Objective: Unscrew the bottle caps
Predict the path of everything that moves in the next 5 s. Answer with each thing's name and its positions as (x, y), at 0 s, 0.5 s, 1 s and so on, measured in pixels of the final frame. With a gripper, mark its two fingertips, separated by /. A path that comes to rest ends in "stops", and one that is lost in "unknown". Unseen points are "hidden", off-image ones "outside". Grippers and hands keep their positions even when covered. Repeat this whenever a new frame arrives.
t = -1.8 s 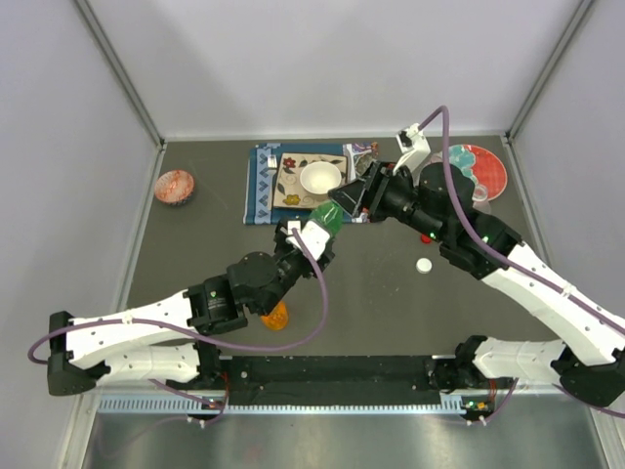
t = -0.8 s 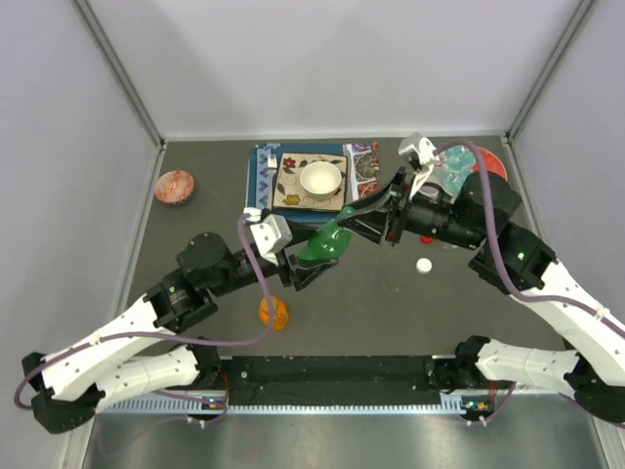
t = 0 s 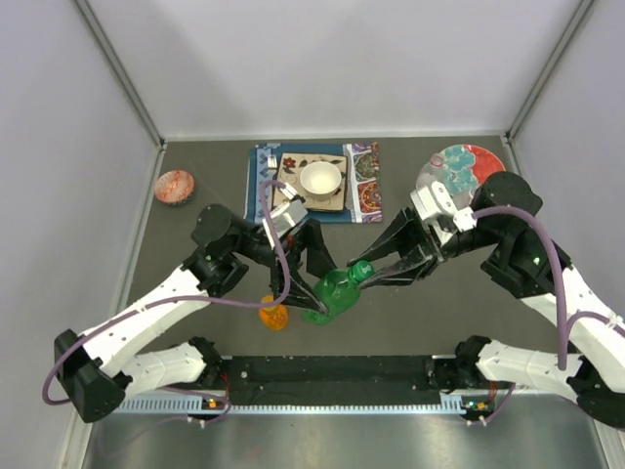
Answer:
green plastic bottle: (336, 292) (341, 287) (344, 269) (335, 240) (327, 216) (325, 215) (325, 219) (327, 237) (333, 262) (333, 270) (330, 260)
green bottle cap: (362, 270) (369, 266) (367, 245) (354, 215) (342, 190) (340, 189) (341, 192) (346, 207) (360, 242) (376, 265) (396, 196)
robot's left gripper: (345, 285)/(329, 308) (349, 280)/(335, 302) (349, 258)/(345, 282) (334, 226)/(350, 250) (313, 212)/(336, 230) (311, 210)/(335, 227) (311, 211)/(335, 229) (316, 216)/(331, 240) (340, 253)/(329, 279) (342, 259)/(327, 282) (335, 250)/(330, 273)
robot's right gripper: (354, 283)/(349, 270) (361, 284)/(355, 260) (357, 236)/(369, 201) (351, 181)/(377, 174) (339, 182)/(365, 181) (336, 183)/(355, 182) (337, 185)/(345, 184) (336, 197)/(341, 191) (354, 242)/(354, 230) (372, 295)/(365, 282) (392, 189)/(401, 183)

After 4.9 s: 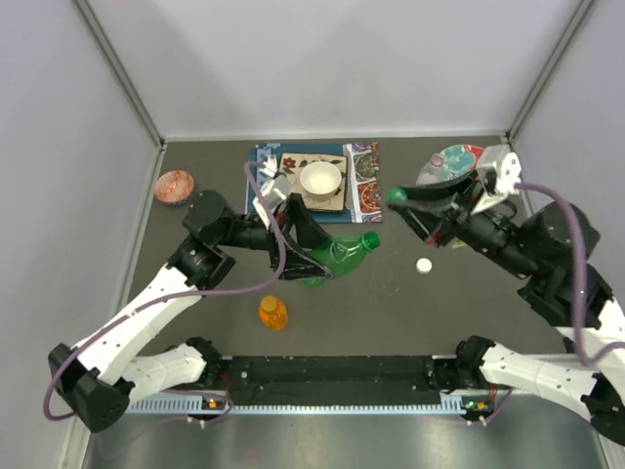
green plastic bottle: (337, 258) (303, 266) (288, 269) (290, 269) (296, 265) (306, 253) (312, 246) (314, 246) (320, 245) (368, 227) (386, 227)
green bottle cap: (396, 196) hidden hidden hidden hidden hidden (383, 265) stops
robot's left gripper: (340, 249)/(334, 272) (300, 256)/(301, 287) (288, 258)/(293, 287) (289, 258)/(295, 286) (293, 258)/(299, 284) (302, 241)/(311, 263) (311, 237)/(320, 258) (312, 236)/(320, 257) (310, 230)/(323, 261) (276, 232)/(297, 262) (263, 244)/(286, 272)
robot's right gripper: (387, 197)/(393, 188) (379, 241)/(388, 240) (379, 263)/(387, 263) (379, 261)/(387, 262) (368, 238)/(389, 240) (364, 180)/(383, 172) (328, 218)/(345, 206) (328, 220)/(336, 213) (330, 221)/(335, 217) (386, 192)/(397, 191) (391, 213)/(401, 212)

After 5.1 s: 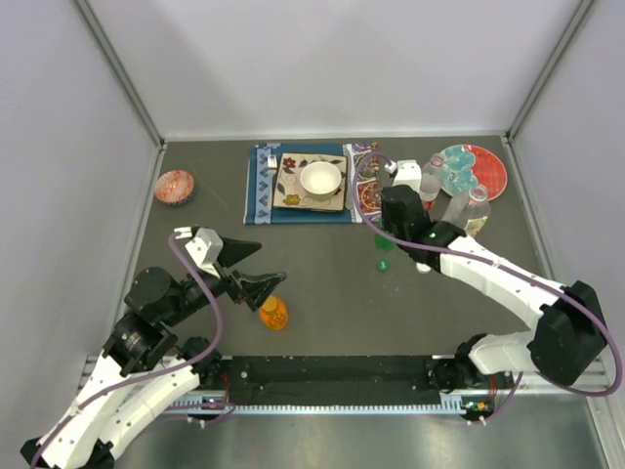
orange juice bottle: (273, 313) (273, 313) (273, 313) (273, 313) (273, 313) (273, 313) (273, 313) (273, 313) (275, 313) (283, 313) (319, 256)
orange bottle cap: (269, 304) (269, 304) (269, 304) (269, 304) (269, 304) (269, 304) (269, 304) (269, 304) (269, 304) hidden (330, 238)
robot's left gripper: (261, 244)/(285, 272) (262, 247)/(286, 273) (265, 247)/(289, 273) (267, 249)/(290, 275) (268, 251)/(291, 277) (268, 252)/(291, 278) (212, 243)/(248, 243) (194, 258)/(231, 250) (191, 262)/(228, 254) (192, 262)/(229, 254) (239, 236)/(270, 244)
robot's right gripper: (389, 210)/(400, 209) (388, 212)/(398, 211) (387, 217)/(403, 217) (388, 217)/(402, 217) (383, 220)/(406, 219) (376, 218)/(403, 216) (304, 260)/(324, 244) (264, 300)/(282, 279) (258, 312)/(275, 292) (274, 305)/(283, 296) (325, 240)/(336, 236)

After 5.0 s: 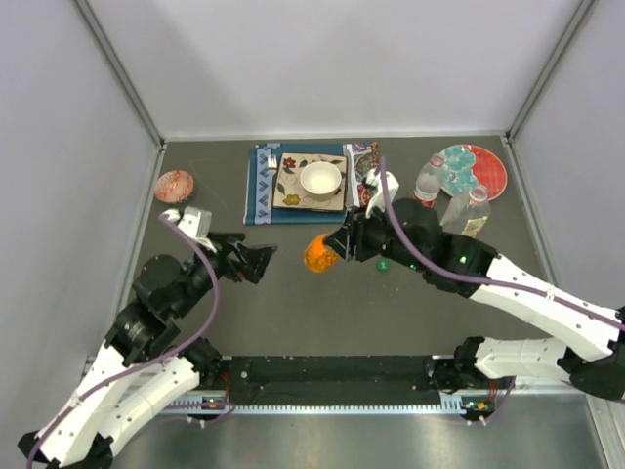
orange juice bottle: (321, 252) (325, 261) (320, 257) (315, 251) (313, 241) (309, 231) (308, 231) (308, 243) (320, 272) (323, 285) (325, 267)
orange bottle cap: (330, 238) (338, 238) (333, 236) (328, 231) (325, 221) (318, 213) (317, 212) (320, 223) (335, 256) (340, 272) (342, 253)
robot's left gripper: (245, 234)/(275, 244) (313, 245)/(318, 280) (318, 245)/(323, 280) (325, 254)/(326, 275) (318, 240)/(327, 263) (305, 227)/(323, 247) (302, 227)/(321, 246) (309, 238)/(324, 261) (334, 276)/(324, 302) (334, 298)/(317, 320) (336, 265)/(332, 291)
robot's right gripper: (326, 240)/(337, 235) (333, 238)/(341, 233) (328, 236)/(335, 230) (324, 235)/(330, 229) (326, 224)/(342, 215) (315, 209)/(333, 206) (316, 210)/(327, 208) (318, 223)/(326, 216) (335, 266)/(332, 249) (342, 290)/(335, 272) (342, 274)/(342, 237)

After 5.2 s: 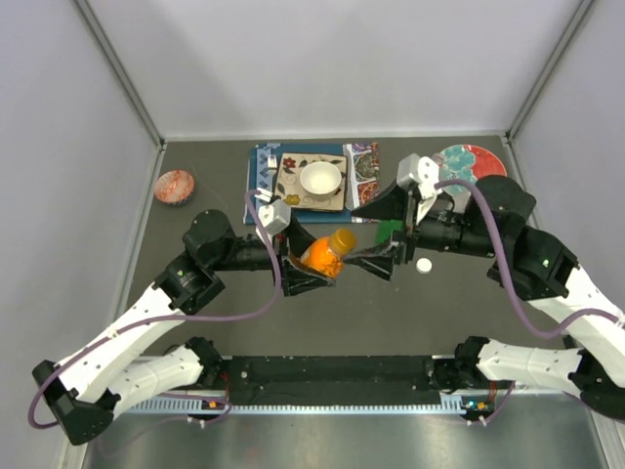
orange juice bottle: (325, 255) (319, 240) (314, 226) (313, 226) (313, 227) (319, 262) (325, 288) (323, 285) (293, 271) (261, 258) (254, 263)
orange bottle cap: (343, 240) (333, 224) (323, 208) (322, 208) (322, 209) (335, 242) (345, 274) (365, 289) hidden hidden hidden
robot's left gripper: (334, 254)/(335, 280) (320, 230)/(335, 252) (309, 222)/(328, 243) (309, 223)/(328, 243) (308, 224)/(327, 244) (330, 257)/(329, 286) (337, 291)/(322, 316) (333, 289)/(320, 314) (312, 258)/(314, 286) (268, 249)/(281, 276) (260, 253)/(274, 279)
robot's right gripper: (341, 256)/(351, 214) (333, 195)/(360, 184) (317, 200)/(343, 197) (314, 203)/(333, 200) (315, 205)/(326, 203) (326, 251)/(325, 234) (341, 289)/(333, 269) (357, 300)/(348, 280) (361, 245)/(367, 230) (336, 268)/(346, 262) (325, 276)/(335, 271)

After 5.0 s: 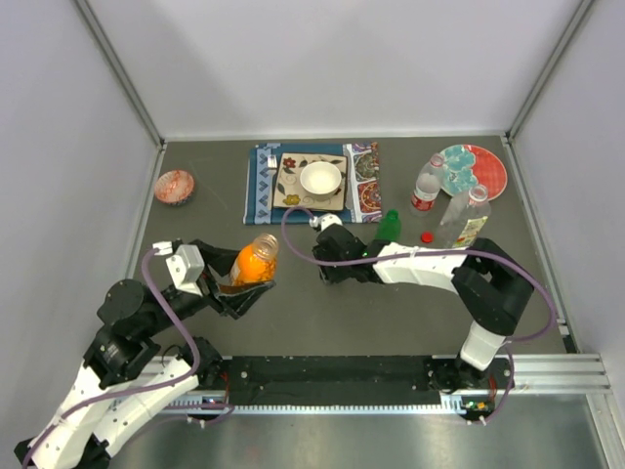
orange juice bottle: (254, 263) (257, 263) (262, 263) (266, 263) (280, 260) (291, 257) (299, 253) (319, 243) (339, 232) (338, 235) (335, 239)
robot's left gripper: (260, 254)/(274, 279) (262, 255)/(276, 280) (263, 256)/(277, 280) (265, 258)/(278, 282) (288, 255)/(300, 278) (297, 252)/(307, 275) (298, 254)/(308, 277) (263, 239)/(289, 265) (237, 248)/(266, 271) (241, 255)/(269, 278) (242, 257)/(271, 279)
robot's right gripper: (324, 275)/(334, 271) (325, 275)/(336, 270) (324, 276)/(338, 270) (308, 212)/(331, 205) (308, 235)/(321, 216) (299, 249)/(311, 232) (299, 248)/(304, 241) (321, 225)/(331, 218) (336, 220)/(348, 216) (330, 224)/(342, 220) (329, 230)/(340, 226)

